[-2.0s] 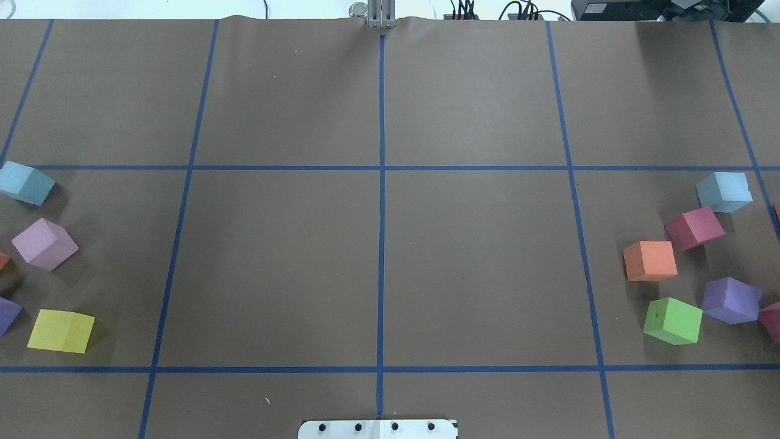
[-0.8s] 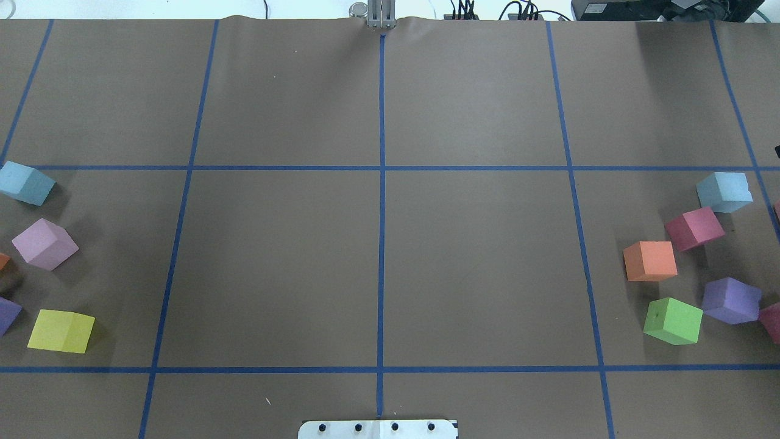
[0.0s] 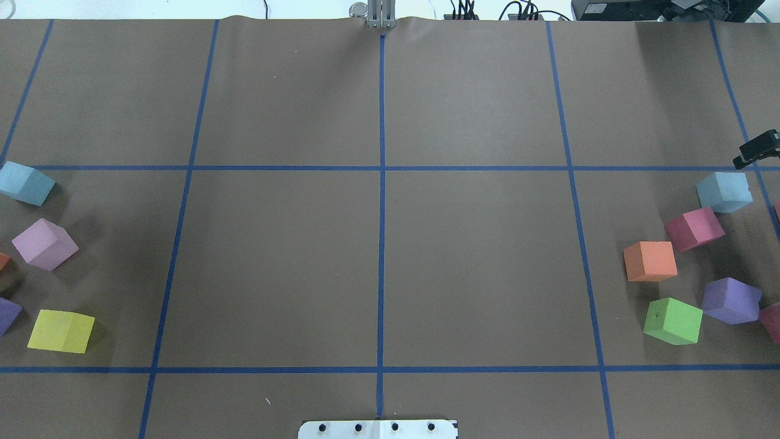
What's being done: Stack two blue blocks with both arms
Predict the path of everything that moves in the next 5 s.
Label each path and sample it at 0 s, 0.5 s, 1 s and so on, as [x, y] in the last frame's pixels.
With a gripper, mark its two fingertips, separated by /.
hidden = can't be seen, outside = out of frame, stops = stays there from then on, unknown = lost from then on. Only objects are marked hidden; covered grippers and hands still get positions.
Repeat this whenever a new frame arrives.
light blue block: [724, 191] [724, 191] [724, 191] [724, 191] [724, 191] [724, 191] [725, 192] [723, 191] [717, 187] [703, 174] [677, 147]
robot's right gripper: [738, 164]/[779, 159] [707, 156]/[750, 154] [705, 161]/[749, 159] [709, 172]/[753, 168] [710, 177]/[753, 173] [711, 186]/[753, 183] [710, 192]/[748, 188] [707, 192]/[736, 189] [703, 187]/[727, 184] [691, 176]/[714, 172] [663, 145]/[689, 141]

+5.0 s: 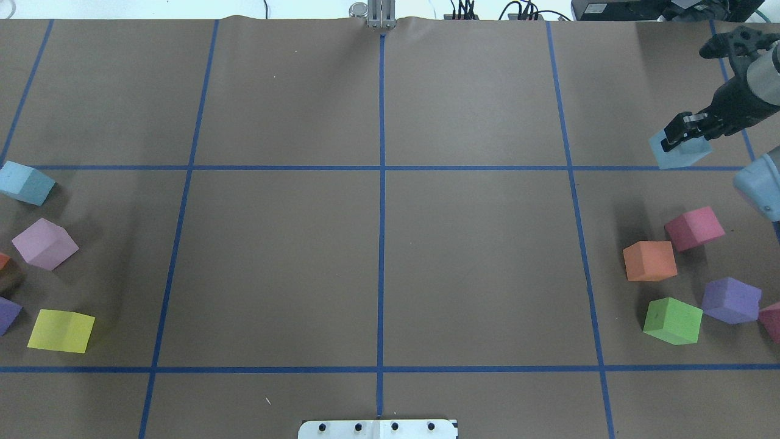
light blue block: [679, 148] [630, 146] [572, 168] [522, 190] [484, 209] [442, 227] [418, 242] [404, 255] [393, 263] [389, 266] [385, 267]
robot's left gripper: outside outside outside outside/[11, 169] outside/[29, 167] outside/[34, 167] outside/[32, 174] outside/[32, 181] [1, 182]/[37, 187] [8, 184]/[37, 188] [22, 174]/[47, 178]
robot's right gripper: [664, 147]/[690, 143] [614, 144]/[643, 140] [551, 167]/[580, 164] [504, 188]/[533, 187] [469, 207]/[499, 209] [426, 218]/[456, 223] [400, 236]/[429, 241] [392, 248]/[421, 253] [381, 257]/[409, 262] [378, 260]/[405, 264] [374, 263]/[402, 266]

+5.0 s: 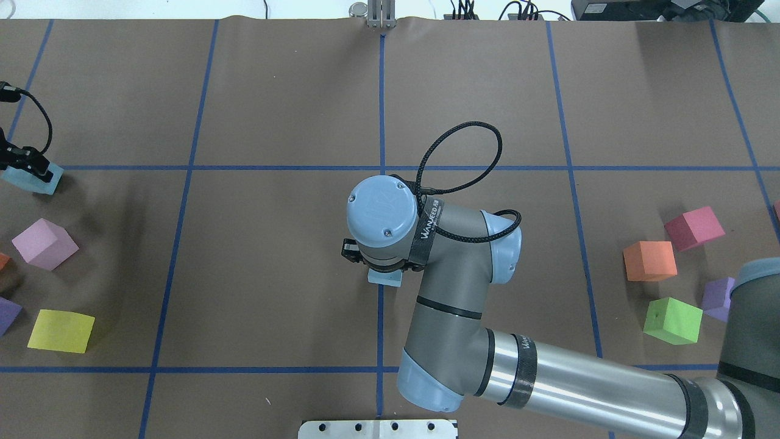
light blue block: [33, 174] [60, 159] [69, 150] [77, 142] [127, 142] [231, 170] [276, 195] [321, 220] [350, 239] [359, 245] [368, 251]
robot's left gripper: [21, 175]/[46, 178] [49, 162]/[74, 162] [58, 155]/[83, 154] [65, 146]/[92, 143] [113, 144]/[142, 140] [224, 174]/[255, 169] [284, 202]/[314, 195] [321, 224]/[352, 219] [335, 245]/[366, 244] [348, 257]/[378, 257] [354, 256]/[384, 257]
robot's right gripper: [374, 263]/[401, 266] [371, 261]/[398, 264] [364, 259]/[392, 260] [361, 244]/[407, 248] [407, 218]/[455, 222] [467, 185]/[515, 186] [489, 175]/[537, 174] stops

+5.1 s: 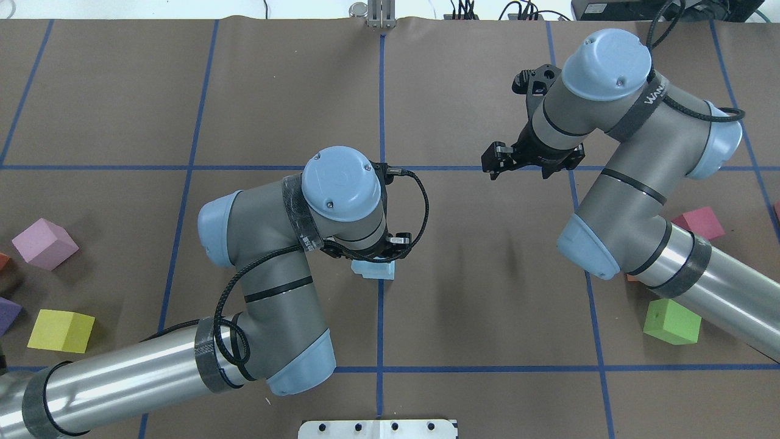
robot's left gripper: [356, 256]/[385, 256] [362, 254]/[391, 254] [361, 250]/[390, 251] [360, 247]/[390, 247] [362, 246]/[392, 246] [351, 242]/[400, 242] [339, 219]/[389, 217] [287, 172]/[336, 173] [163, 106]/[212, 110] [3, 79]/[52, 86] outside
robot's right gripper: [494, 175]/[541, 174] [494, 176]/[541, 174] [493, 177]/[541, 175] [493, 178]/[540, 176] [493, 178]/[540, 176] [492, 178]/[540, 176] [490, 177]/[538, 175] [519, 165]/[566, 160] [615, 130]/[664, 123] [714, 104]/[766, 106] outside

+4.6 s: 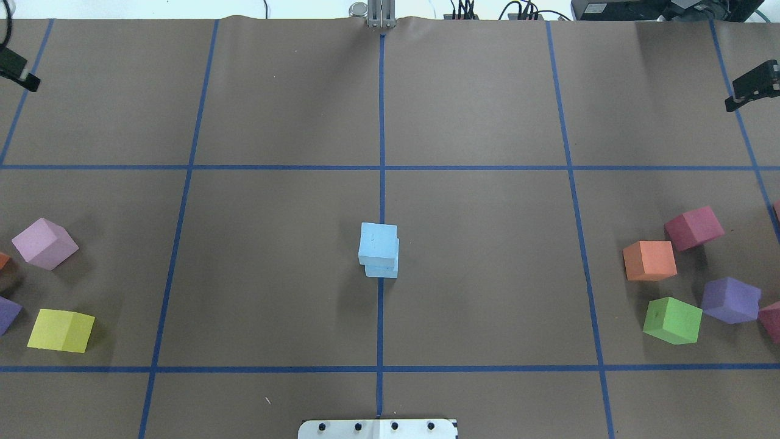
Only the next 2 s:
robot's left gripper: outside/[27, 87] outside outside outside outside
robot's right gripper: [731, 107]/outside outside outside outside outside

